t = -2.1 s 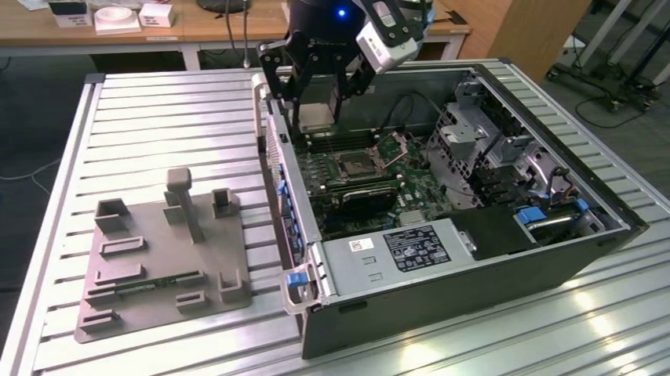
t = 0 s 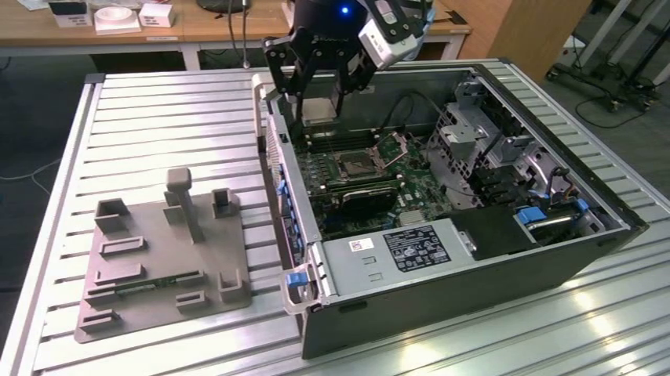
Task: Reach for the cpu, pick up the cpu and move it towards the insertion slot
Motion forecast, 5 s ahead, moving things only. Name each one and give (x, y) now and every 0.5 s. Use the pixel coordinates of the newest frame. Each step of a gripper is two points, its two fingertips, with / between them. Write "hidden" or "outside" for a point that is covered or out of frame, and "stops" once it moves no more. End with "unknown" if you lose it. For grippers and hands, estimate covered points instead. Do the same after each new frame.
silver square CPU: (318, 111) (319, 109) (320, 107) (321, 105) (321, 103) (323, 102) (324, 101) stops
gripper: (336, 113)/(303, 115) (336, 112)/(304, 113) (337, 110)/(305, 111) (337, 108)/(306, 109) (338, 106)/(307, 108) (339, 105)/(307, 106) (339, 104)/(308, 105) stops

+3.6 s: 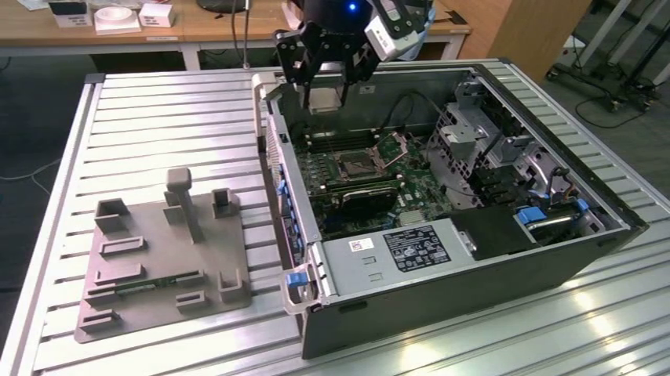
silver square CPU: (325, 99) (325, 98) (325, 97) (326, 96) (326, 96) (326, 95) (326, 94) (331, 92) (335, 91) (342, 90) (349, 89)
gripper: (340, 102)/(309, 104) (341, 101)/(310, 102) (341, 100)/(311, 101) (342, 99)/(311, 100) (342, 98)/(311, 99) (342, 97)/(312, 98) (341, 96)/(311, 97) (343, 94)/(314, 95) (350, 93)/(321, 94) (357, 92)/(329, 93) (363, 91)/(335, 92)

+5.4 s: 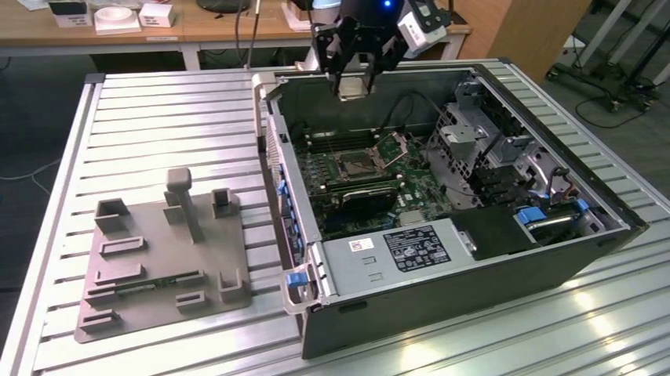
silver square CPU: (352, 88) (355, 87) (357, 86) (358, 85) (358, 85) (359, 84) (360, 82) (362, 82) stops
gripper: (366, 91)/(338, 92) (368, 90)/(341, 91) (370, 89)/(343, 90) (371, 88)/(344, 89) (371, 88)/(344, 88) (371, 86)/(345, 87) (373, 86)/(346, 87) (373, 85)/(347, 86) (377, 85)/(351, 86) stops

